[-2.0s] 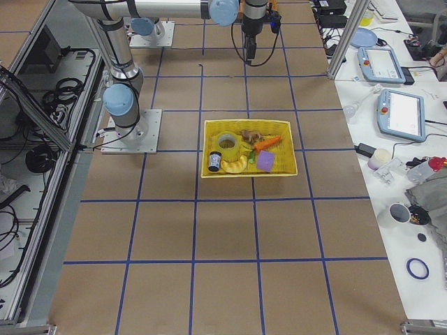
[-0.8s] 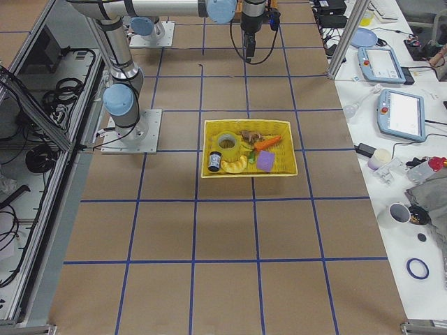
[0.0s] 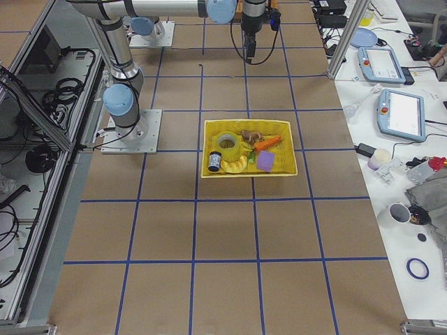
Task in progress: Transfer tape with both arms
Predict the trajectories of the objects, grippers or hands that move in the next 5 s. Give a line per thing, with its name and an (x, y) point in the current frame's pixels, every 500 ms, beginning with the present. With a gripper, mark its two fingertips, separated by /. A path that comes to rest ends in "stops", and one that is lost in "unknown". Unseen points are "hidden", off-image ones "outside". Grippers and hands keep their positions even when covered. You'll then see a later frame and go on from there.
yellow tape roll: (227, 143) (227, 143) (227, 143) (227, 143) (227, 143) (227, 143) (227, 143) (230, 125) (235, 101) (239, 78) (238, 68)
robot's right gripper: (247, 48)/(248, 62) (247, 47)/(249, 62) (250, 57)/(250, 72) (251, 93)/(253, 111) (238, 127)/(242, 144) (228, 139)/(232, 157) (227, 146)/(230, 156) (233, 142)/(233, 146) (246, 112)/(246, 116) (244, 81)/(244, 84) (233, 65)/(233, 68)

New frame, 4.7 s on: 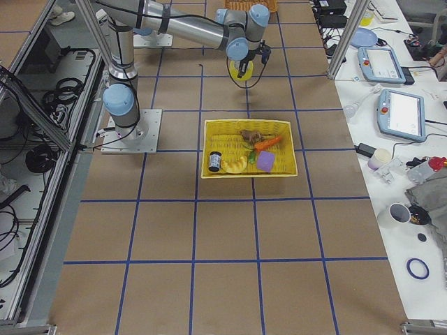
yellow tape roll: (241, 70) (236, 67) (230, 64) (229, 64) (229, 64) (229, 64) (229, 64) (229, 64) (229, 64) (231, 63) (234, 60)
robot's left gripper: outside outside outside outside (234, 3)/(234, 9) (234, 20)/(234, 27) (235, 33)/(236, 41) (237, 45)/(237, 52) (231, 54)/(231, 62) (234, 55)/(233, 62) (235, 55)/(235, 57)
robot's right gripper: (240, 74)/(239, 77) (232, 63)/(231, 66) (228, 64)/(227, 67) (236, 57)/(232, 67) (251, 61)/(247, 75) (252, 68)/(249, 82) (256, 60)/(253, 74) (257, 54)/(254, 68) (253, 50)/(250, 65) stops

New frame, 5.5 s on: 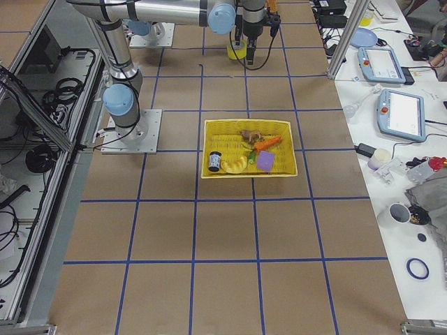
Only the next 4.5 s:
yellow tape roll: (237, 50) (238, 26) hidden hidden hidden hidden hidden hidden hidden hidden
robot's left gripper: (238, 44)/(238, 46) (240, 19)/(239, 21) outside outside outside outside outside outside outside/(247, 5) outside/(237, 6)
robot's right gripper: (253, 49)/(250, 64) (253, 49)/(250, 64) (250, 48)/(248, 62) (238, 49)/(235, 64) (234, 51)/(233, 66) (234, 52)/(233, 66) stops

